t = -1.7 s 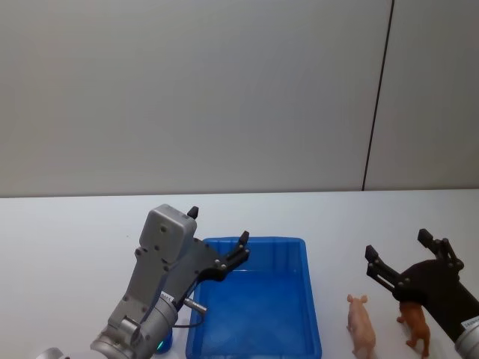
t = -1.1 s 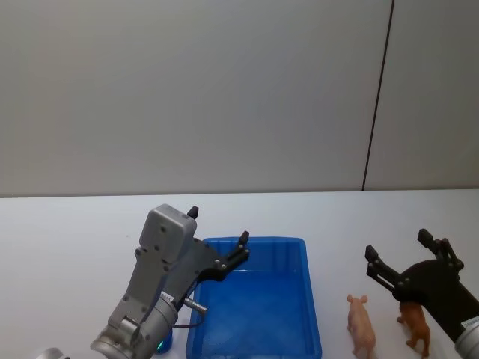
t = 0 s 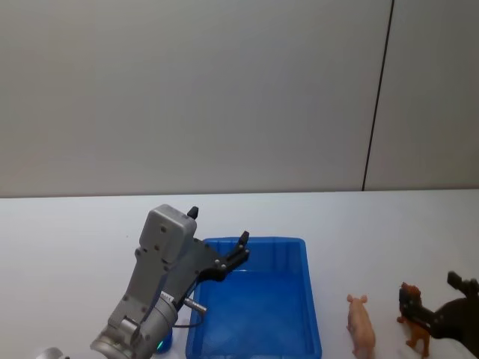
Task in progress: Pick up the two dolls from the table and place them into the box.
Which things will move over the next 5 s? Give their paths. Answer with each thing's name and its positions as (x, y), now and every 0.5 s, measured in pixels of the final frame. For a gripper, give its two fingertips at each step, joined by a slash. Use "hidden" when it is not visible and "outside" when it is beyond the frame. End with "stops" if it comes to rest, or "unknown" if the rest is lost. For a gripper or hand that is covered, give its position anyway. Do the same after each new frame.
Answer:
brown toy lion: (413, 317) (413, 317) (413, 317) (414, 311) (404, 281) (386, 236) (320, 228) (277, 293) (269, 310) stops
robot's right gripper: (403, 297)/(449, 280) (404, 320)/(448, 304) (402, 329)/(437, 319) (412, 326)/(427, 321) (416, 294)/(429, 290) (386, 249)/(398, 244) (323, 241)/(334, 235) (270, 261)/(290, 249) (276, 266)/(312, 243) (321, 272)/(360, 252) (343, 299)/(383, 281)

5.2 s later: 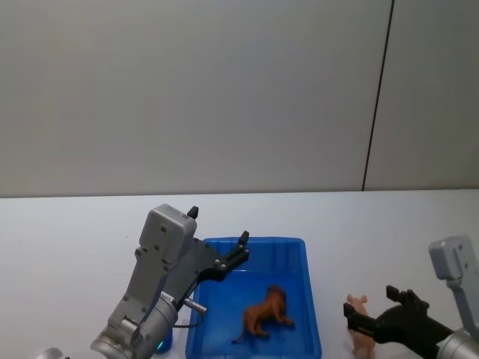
pink toy pig: (361, 327) (361, 327) (358, 321) (358, 294) (340, 258) (288, 277) (269, 339) (267, 353) stops
robot's left gripper: (194, 208)/(243, 232) (194, 208)/(243, 232) (194, 208)/(243, 232) (194, 208)/(243, 232) (194, 208)/(243, 232) (194, 208)/(243, 232) (194, 208)/(243, 232) (194, 208)/(243, 232) (192, 209)/(240, 233) (151, 231)/(201, 253) (122, 273)/(172, 294)
robot's right gripper: (347, 311)/(387, 294) (346, 327)/(382, 313) (349, 333)/(365, 327) (352, 313)/(367, 307) (334, 268)/(350, 260) (284, 261)/(299, 253) (261, 272)/(292, 252) (299, 265)/(334, 241) (334, 265)/(371, 241) (345, 266)/(382, 241) (348, 266)/(385, 241)

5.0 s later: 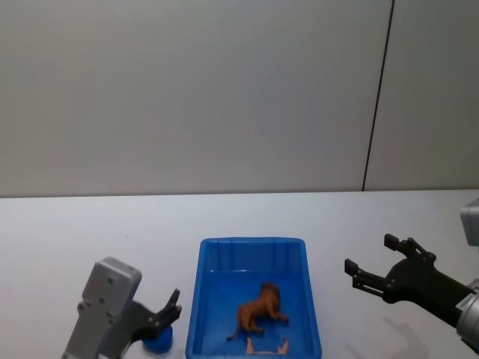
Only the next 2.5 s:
blue toy duck: (157, 334) (157, 334) (157, 334) (157, 334) (154, 319) (162, 274)
robot's left gripper: (122, 273)/(172, 294) (122, 302)/(169, 322) (130, 313)/(175, 334) (141, 318)/(177, 337) (146, 310)/(168, 322) (151, 261)/(169, 272)

